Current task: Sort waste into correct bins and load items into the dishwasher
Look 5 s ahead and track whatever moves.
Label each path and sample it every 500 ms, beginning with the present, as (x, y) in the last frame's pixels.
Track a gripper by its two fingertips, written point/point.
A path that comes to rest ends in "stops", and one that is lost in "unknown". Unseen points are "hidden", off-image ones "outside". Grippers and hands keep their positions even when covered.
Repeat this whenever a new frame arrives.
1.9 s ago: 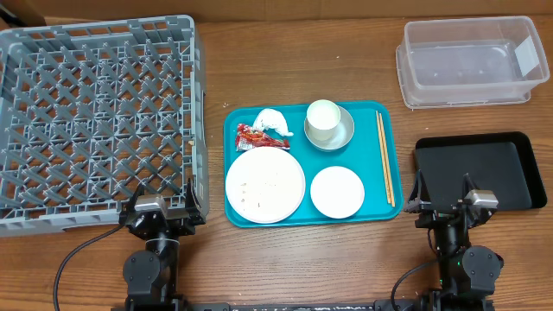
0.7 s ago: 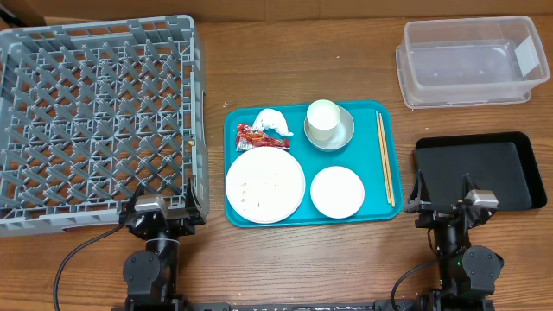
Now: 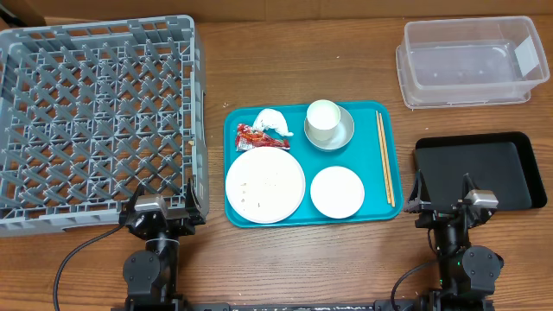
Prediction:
robot's left gripper: (140, 189)/(185, 182) (179, 180)/(205, 183) (207, 186)/(212, 194) (195, 175)/(231, 169) (252, 141)/(293, 143) (220, 131)/(265, 126) (232, 116)/(276, 108) (255, 124)/(281, 118) (255, 107)/(281, 102) (257, 116)/(280, 115) (269, 117)/(269, 117)

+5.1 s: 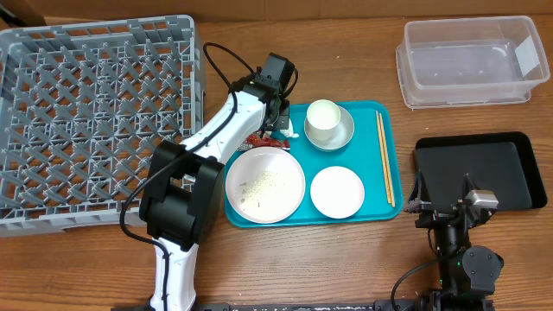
crumpled white napkin: (277, 124) (269, 100) (260, 77) (359, 20) (417, 34) (437, 48) (404, 55) (359, 62) (299, 82) (277, 111) (277, 117)
robot's left gripper: (269, 118)/(269, 118) (246, 54)/(247, 54) (222, 70)/(222, 70) (327, 2)/(327, 2) (417, 26)/(417, 26) (425, 38)/(425, 38) (424, 50)/(424, 50) (336, 51)/(336, 51) (270, 68)/(270, 68) (269, 100)/(269, 100) (261, 106)/(274, 106)

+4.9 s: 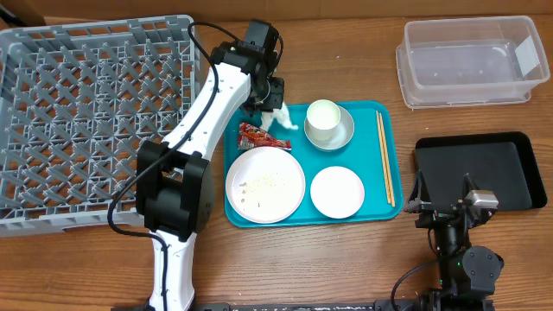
robot's left gripper: (266, 104)/(270, 104) (258, 114)/(281, 114) (174, 87)/(225, 78) (104, 110)/(152, 85) stops
robot's right gripper: (419, 172)/(465, 175) (419, 172)/(465, 175) (419, 172)/(465, 175) (398, 180)/(436, 165) (439, 212)/(452, 172) (431, 113)/(474, 104) (398, 120)/(437, 133) (360, 147)/(405, 149) (361, 151)/(404, 154) (369, 145)/(391, 147) (374, 154)/(386, 154)

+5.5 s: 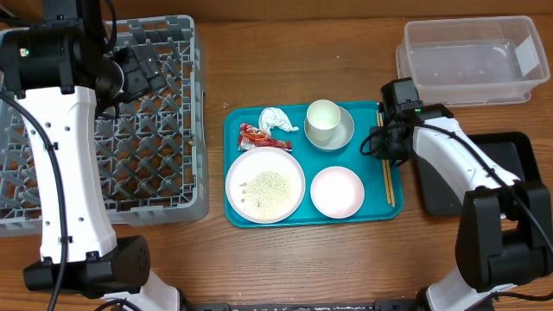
wooden chopstick: (383, 157) (383, 157) (383, 157) (382, 158) (381, 162) (378, 161) (359, 95) (269, 78) (197, 89) (187, 106) (176, 123)
robot's left gripper: (104, 111)/(152, 85) (104, 111)/(152, 85) (104, 111)/(152, 85) (104, 111)/(152, 85) (104, 111)/(152, 85) (104, 111)/(152, 86) (104, 111)/(152, 85) (103, 109)/(151, 84) (14, 161)/(51, 115) outside outside
robot's right gripper: (380, 150)/(388, 150) (377, 151)/(386, 151) (376, 153)/(384, 153) (377, 153)/(385, 152) (374, 156)/(383, 155) (378, 157)/(378, 157) (362, 81)/(363, 81) (267, 82)/(267, 82) (200, 91)/(200, 91) (176, 112)/(176, 112) (178, 124)/(179, 123)

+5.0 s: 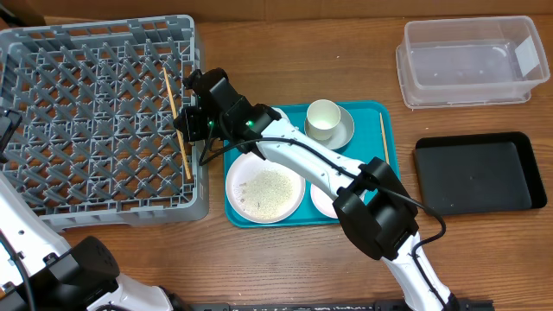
wooden chopstick: (387, 160) (387, 160) (387, 160) (387, 160) (387, 160) (386, 160) (383, 160) (381, 144) (324, 100) hidden hidden
robot's right gripper: (178, 124)/(179, 123) (173, 126)/(184, 124) (235, 104)/(249, 105) (399, 94)/(410, 98) (382, 142)/(394, 145) (377, 155)/(390, 156) (375, 158)/(388, 159) (384, 163)/(384, 163) (334, 82)/(334, 82) (215, 98)/(215, 98) (182, 126)/(185, 127)

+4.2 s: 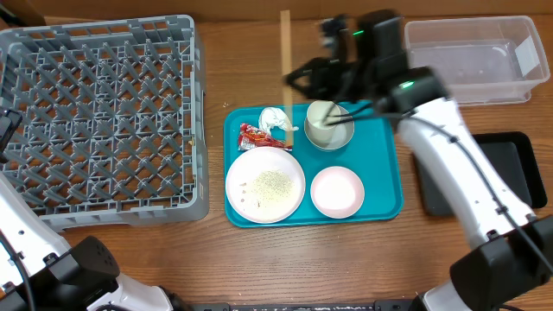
robot's left gripper: outside outside outside outside outside outside outside outside (83, 131)/(103, 85) (280, 139)/(313, 141) (350, 183)/(367, 190)
robot's right gripper: (286, 81)/(286, 81) (189, 107)/(189, 107) (176, 128)/(186, 129) (208, 120)/(226, 120) (308, 91)/(330, 94) (330, 101)/(370, 110) (487, 78)/(520, 114) (511, 83)/(542, 122) stops

